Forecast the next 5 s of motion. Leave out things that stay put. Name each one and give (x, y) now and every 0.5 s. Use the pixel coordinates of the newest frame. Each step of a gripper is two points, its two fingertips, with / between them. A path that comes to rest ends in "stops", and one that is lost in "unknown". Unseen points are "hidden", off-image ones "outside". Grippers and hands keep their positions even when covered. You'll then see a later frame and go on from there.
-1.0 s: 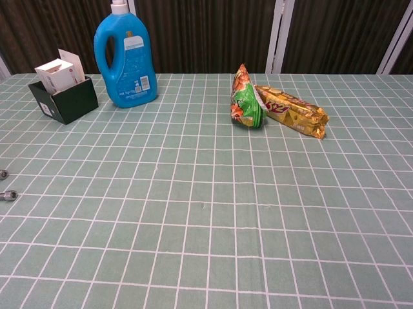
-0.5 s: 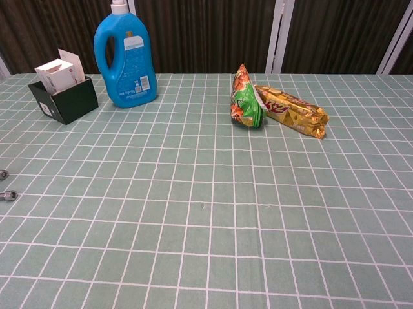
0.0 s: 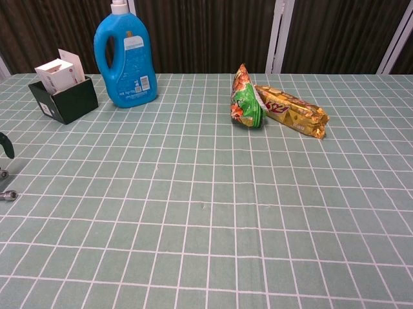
silver socket-head bolt: (1, 174) (1, 174) (1, 173) (2, 169) (4, 165) (5, 168) (3, 167) hidden hidden hidden hidden
left gripper: (12, 158)/(0, 164) (1, 164)/(0, 177) (0, 167)/(0, 180) outside (0, 158)/(0, 172) (0, 158)/(0, 174) outside outside outside outside (7, 163)/(0, 174)

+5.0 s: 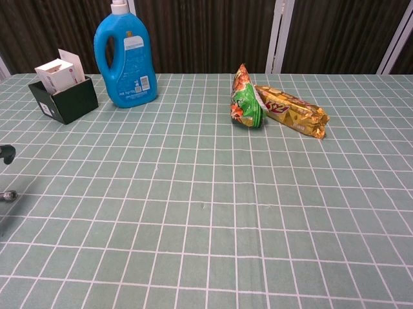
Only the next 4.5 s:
silver socket-head bolt: (5, 196) (5, 196) (5, 196) (5, 196) (5, 195) (5, 194) (6, 191) (9, 189) (14, 187) (15, 186)
left gripper: (7, 163)/(0, 174) (4, 169)/(0, 187) outside outside outside outside outside outside (10, 176)/(5, 186) (9, 148)/(1, 169)

